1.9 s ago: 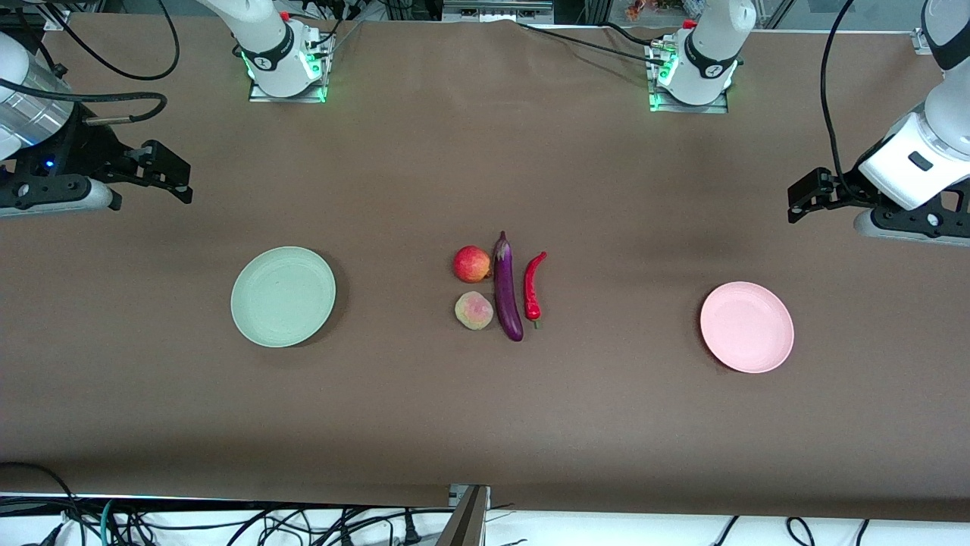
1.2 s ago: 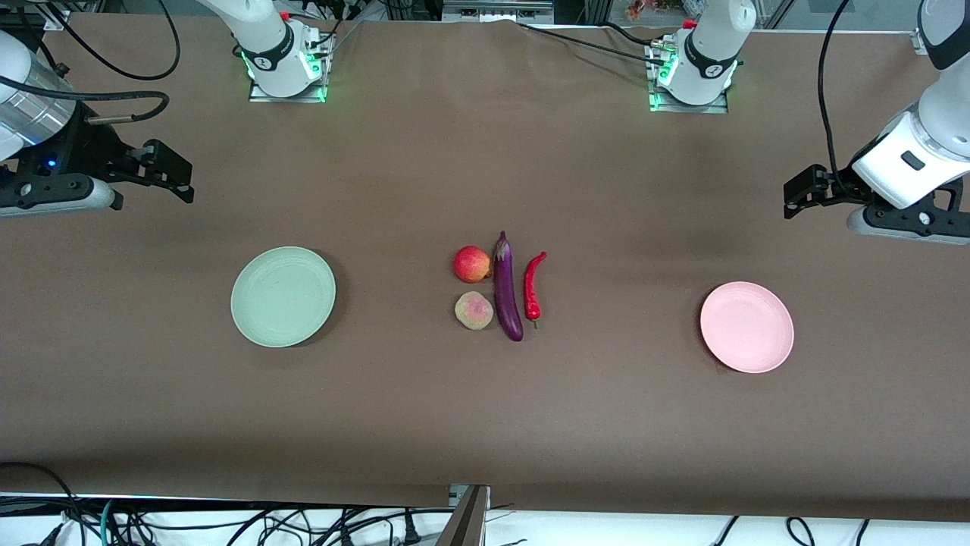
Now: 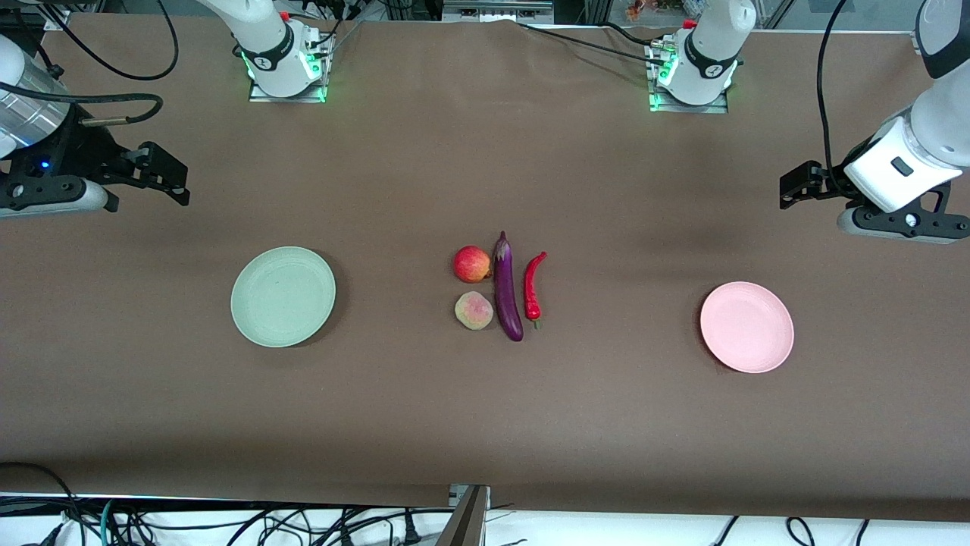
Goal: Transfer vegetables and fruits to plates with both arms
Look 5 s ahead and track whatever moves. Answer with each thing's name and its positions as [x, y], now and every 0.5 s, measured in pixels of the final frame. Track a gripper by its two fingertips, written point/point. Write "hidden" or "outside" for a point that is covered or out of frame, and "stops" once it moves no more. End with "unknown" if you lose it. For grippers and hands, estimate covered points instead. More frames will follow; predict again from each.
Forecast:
red apple: [471, 264] [471, 264] [471, 264] [471, 264] [471, 264] [471, 264] [471, 264] [471, 264] [469, 265] [442, 269] [327, 266]
red chili pepper: [532, 288] [532, 288] [532, 288] [532, 288] [532, 288] [532, 288] hidden hidden [708, 309] hidden [737, 329]
robot's left gripper: [782, 204]/[841, 210] [733, 205]/[788, 216] [624, 259]/[671, 270] [545, 285]/[585, 296] [518, 283]/[556, 293] [516, 282]/[550, 291] [528, 291]/[539, 294] [586, 290]/[595, 291] [702, 311]/[711, 315] [739, 334]/[748, 338] [723, 326]/[745, 336]
robot's right gripper: [119, 207]/[184, 201] [125, 212]/[189, 207] [121, 211]/[184, 207] [88, 206]/[151, 207] [120, 213]/[180, 213] [265, 259]/[317, 255] [392, 280]/[435, 285] [431, 270]/[471, 277] [451, 264]/[488, 269] [432, 265]/[466, 271] [299, 264]/[338, 264]

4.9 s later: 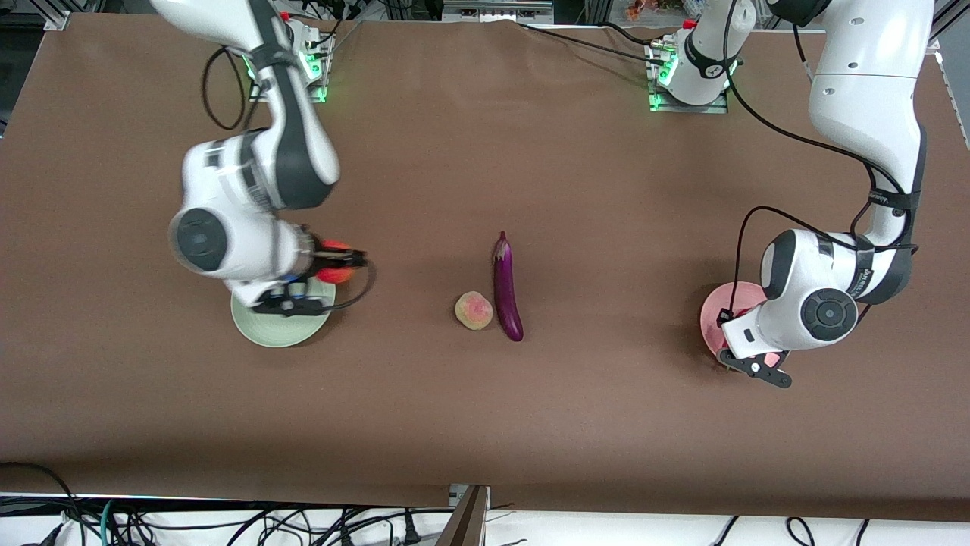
red apple: [335, 262] [269, 291] [274, 303] [253, 295] [249, 294] [247, 294] [247, 294] hidden hidden hidden [246, 294]
pale pink peach: [474, 309] [474, 309] [474, 309] [474, 309] [474, 309] [474, 309] [450, 307] [341, 299] [321, 299] [301, 300] [283, 300]
purple eggplant: [506, 288] [506, 288] [506, 288] [506, 288] [522, 296] [557, 307] [659, 333] [738, 346] [743, 341] [749, 336] [753, 332]
robot's left gripper: [725, 327]/[744, 335] [672, 314]/[712, 331] [555, 278]/[597, 287] [487, 269]/[524, 274] [499, 278]/[513, 280] [540, 296]/[554, 296] [651, 318]/[667, 321] [744, 330]/[760, 335] [771, 321]/[787, 327] [746, 318]/[787, 334] [746, 316]/[791, 337]
robot's right gripper: [318, 260]/[357, 261] [252, 291]/[288, 289] [260, 291]/[302, 291] [372, 292]/[410, 305] [420, 309]/[452, 328] [457, 303]/[485, 323] [454, 305]/[481, 321] [290, 296]/[328, 300] [263, 297]/[303, 299] [239, 270]/[289, 275] [168, 187]/[227, 189]

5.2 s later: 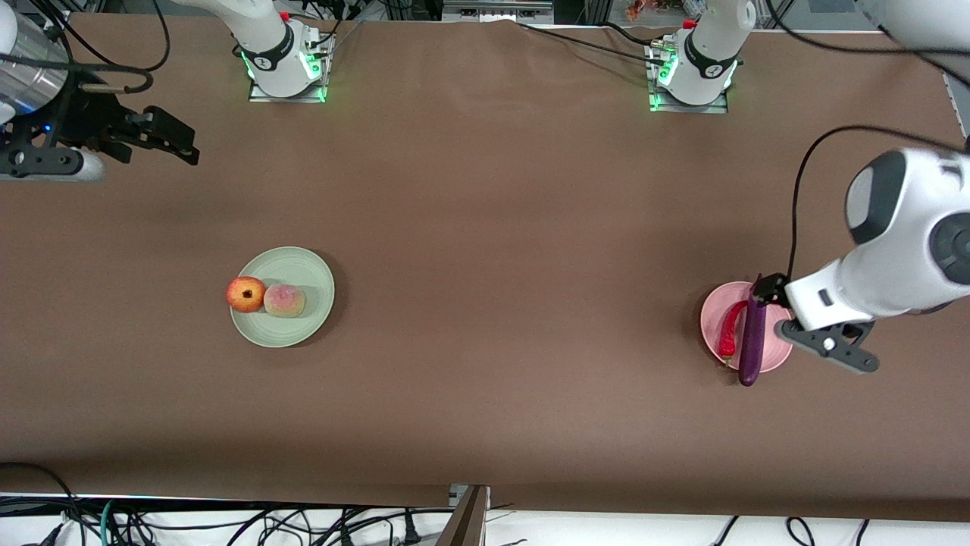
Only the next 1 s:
robot's left gripper: [761, 301]/[812, 323] [807, 250]/[869, 268] [803, 245]/[866, 247]
robot's right gripper: [132, 157]/[194, 159] [143, 163]/[203, 163] [155, 155]/[215, 154]

